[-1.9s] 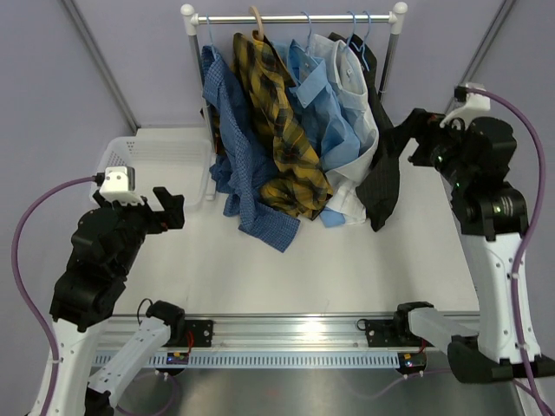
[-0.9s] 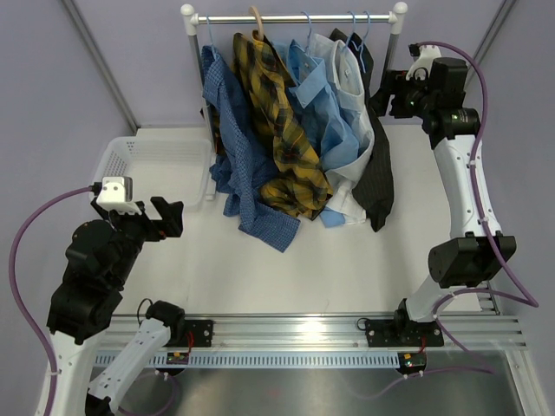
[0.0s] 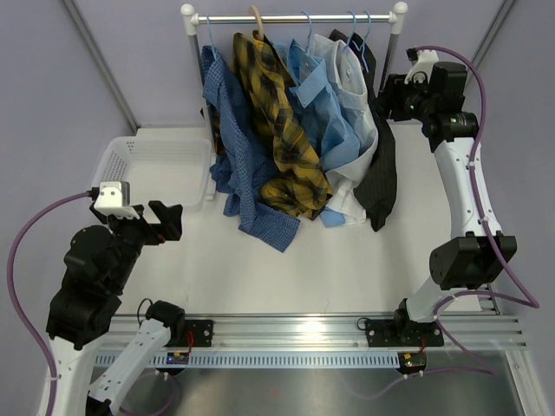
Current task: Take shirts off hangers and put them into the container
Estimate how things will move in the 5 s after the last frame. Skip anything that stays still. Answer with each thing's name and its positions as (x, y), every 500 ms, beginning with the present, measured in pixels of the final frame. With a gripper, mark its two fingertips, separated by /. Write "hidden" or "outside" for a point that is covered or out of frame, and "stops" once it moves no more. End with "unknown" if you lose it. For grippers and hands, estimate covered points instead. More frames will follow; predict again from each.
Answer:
dark pinstriped shirt: (373, 143) (379, 140) (386, 137) (393, 134) (405, 153) (392, 161) (363, 179) (304, 244) (290, 258) (286, 258) (283, 258)
light blue wire hanger: (361, 57) (371, 61) (382, 65) (393, 69) (428, 118) (404, 134) (358, 149) (300, 168) (264, 170) stops
robot's left gripper: (144, 206)/(181, 205) (146, 205)/(181, 204) (146, 208)/(182, 207) (146, 208)/(182, 207) (155, 197)/(191, 196) (161, 183)/(197, 183) (153, 171)/(191, 170) (135, 175)/(174, 179) (198, 147)/(230, 151) (243, 137)/(273, 140) (259, 135)/(268, 136)
robot's right gripper: (372, 105)/(387, 104) (369, 107)/(380, 105) (377, 99)/(377, 99) (399, 113)/(399, 113) (428, 171)/(429, 171) (501, 158)/(502, 158) (406, 194)/(406, 194) (353, 186)/(353, 186) (306, 194)/(306, 194) (297, 187)/(298, 187) (296, 188)/(296, 188)

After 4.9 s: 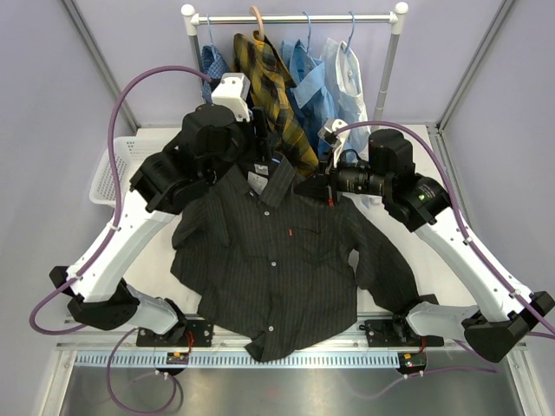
dark pinstriped shirt: (283, 258) (283, 258) (279, 258) (279, 258) (280, 259) (281, 261) (281, 264) (281, 270) (280, 268) (275, 270) (272, 271)
light blue wire hanger: (262, 168) (258, 172) (258, 176) (259, 177) (257, 185) (257, 191) (257, 194) (250, 202) (252, 197) (269, 189) (269, 180)
robot's left gripper: (253, 135)/(275, 137) (254, 144)/(254, 144) (250, 149)/(251, 149) (252, 150)/(252, 150) (245, 154)/(245, 154) (236, 168)/(237, 168) (229, 174)/(229, 174) (213, 181)/(213, 181) (217, 174)/(217, 174) (241, 159)/(242, 159) (234, 153)/(234, 153)
robot's right gripper: (296, 188)/(296, 188) (292, 192)/(306, 176) (287, 182)/(309, 176) (268, 189)/(292, 188) (299, 186)/(299, 186) (332, 194)/(332, 194) (346, 188)/(346, 188) (330, 203)/(330, 203) (325, 203)/(325, 203) (312, 228)/(312, 228) (320, 230)/(340, 221)

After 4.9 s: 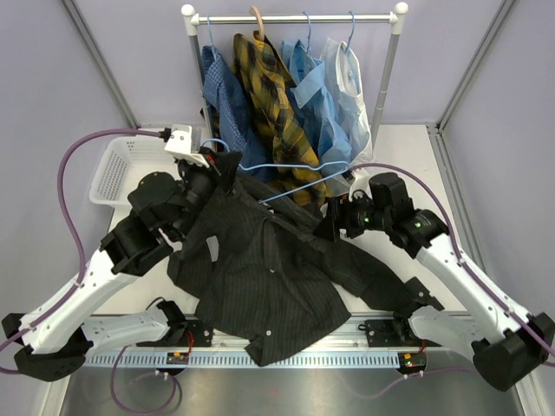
light blue wire hanger: (271, 179) (258, 185) (270, 195) (279, 199) (284, 199) (295, 209) (364, 185) (415, 128) (408, 103) (387, 93) (381, 82)
robot's left gripper: (237, 151)/(237, 151) (228, 158)/(228, 158) (252, 171)/(252, 172) (269, 167)/(269, 167) (271, 162)/(271, 163) (229, 166)/(263, 179) (199, 181)/(235, 186) (181, 187)/(218, 187) (182, 196)/(218, 198) (184, 204)/(219, 208) (186, 211)/(219, 213)
robot's right gripper: (316, 232)/(335, 224) (339, 227)/(362, 208) (327, 199)/(346, 174) (299, 201)/(305, 189) (298, 201)/(298, 199) (318, 215)/(318, 215) (362, 210)/(362, 210) (427, 143)/(427, 143) (400, 120)/(400, 120) (394, 97)/(394, 97) (377, 99)/(377, 99)

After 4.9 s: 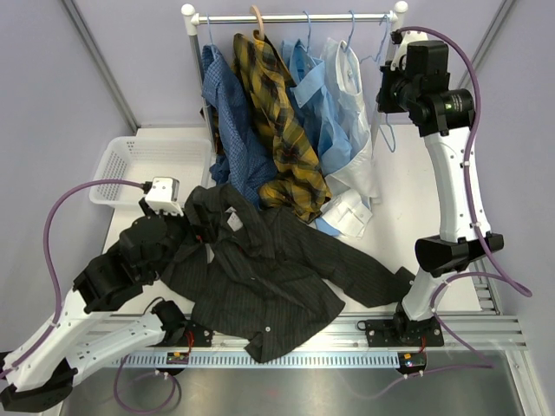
dark pinstriped shirt: (272, 271) (272, 271) (272, 271) (272, 271) (273, 273) (274, 274) (276, 274) (268, 266) (201, 226) (146, 188) (136, 155)
light blue wire hanger: (382, 81) (380, 84) (382, 70) (371, 76) (370, 77) (369, 77) stops
blue checked shirt: (241, 156) (241, 156) (241, 156) (241, 156) (241, 156) (241, 156) (241, 156) (240, 154) (232, 144) (228, 147) (225, 152)
robot's left gripper: (185, 210)/(219, 212) (187, 214)/(220, 215) (191, 214)/(225, 215) (193, 214)/(227, 217) (221, 222)/(253, 227) (222, 254)/(253, 255) (236, 260)/(254, 258) (235, 253)/(236, 253) (154, 209)/(155, 209) (101, 146)/(102, 145) (77, 51)/(78, 50)
robot's right gripper: (380, 98)/(380, 98) (374, 100)/(374, 100) (383, 86)/(383, 86) (368, 94)/(369, 94) (371, 105)/(408, 102) (392, 135)/(432, 131) (386, 152)/(425, 147) (387, 154)/(426, 147) (387, 149)/(426, 139) (372, 155)/(406, 145) (363, 165)/(394, 154)

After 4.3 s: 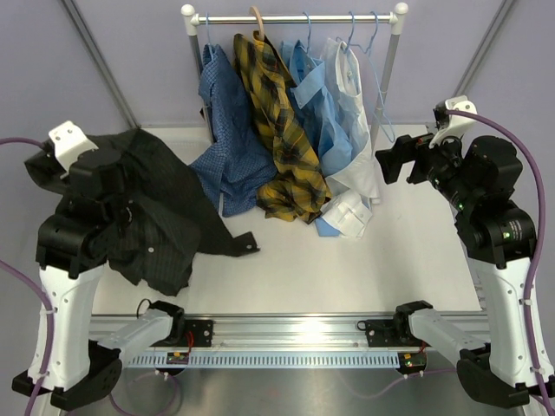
dark pinstriped shirt: (149, 199) (139, 166) (130, 133) (120, 100) (108, 82) (113, 91) (133, 121) (143, 148) (152, 162) (158, 172) (157, 172)
blue checked shirt: (229, 146) (226, 151) (223, 156) (220, 161) stops
robot's left gripper: (110, 174)/(111, 174) (96, 90)/(97, 89) (47, 9)/(48, 8) (73, 37)/(74, 36) outside (78, 28)/(79, 27) (115, 59)/(115, 59) (117, 123)/(117, 123) (138, 156)/(138, 156) (153, 180)/(154, 179) (139, 180)/(162, 164)
robot's right gripper: (378, 152)/(415, 141) (364, 161)/(396, 150) (361, 170)/(392, 159) (359, 173)/(389, 163) (356, 173)/(385, 163) (353, 177)/(382, 165) (352, 184)/(379, 172) (349, 189)/(376, 177) (350, 193)/(377, 180) (353, 195)/(381, 182) (355, 196)/(383, 183)

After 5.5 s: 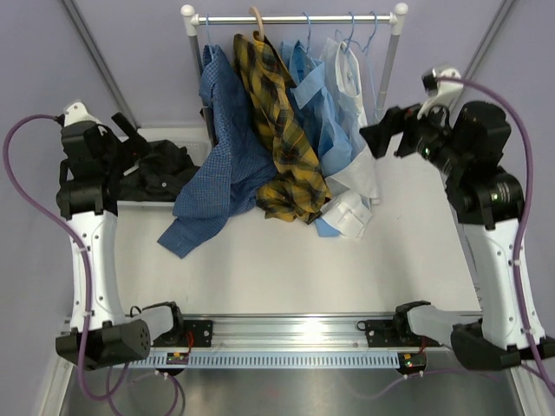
white shirt: (349, 140) (349, 140) (349, 140) (353, 134) (368, 146) (384, 169) (377, 194) (309, 244) (303, 250) (296, 257) (295, 259)
light blue wire hanger: (346, 62) (346, 62) (345, 61) (356, 54) (382, 85) (415, 133) (427, 160) (304, 163) (289, 171) (274, 179) (272, 182)
robot's left gripper: (115, 159)/(144, 140) (157, 187)/(191, 183) (158, 193)/(191, 190) (157, 196)/(191, 194) (158, 188)/(192, 186) (168, 161)/(202, 159) (165, 162)/(199, 160) (148, 155)/(185, 153) (221, 156)/(252, 162) (246, 146)/(272, 152) (262, 151)/(272, 153)
robot's right gripper: (362, 129)/(393, 118) (351, 69)/(370, 66) (345, 94)/(355, 92) (355, 87)/(356, 87) (379, 120)/(380, 120) (440, 164)/(441, 164) (413, 186)/(414, 184) (324, 195)/(325, 194) (291, 192)/(291, 192) (284, 196)/(284, 195) (283, 197)/(284, 197)

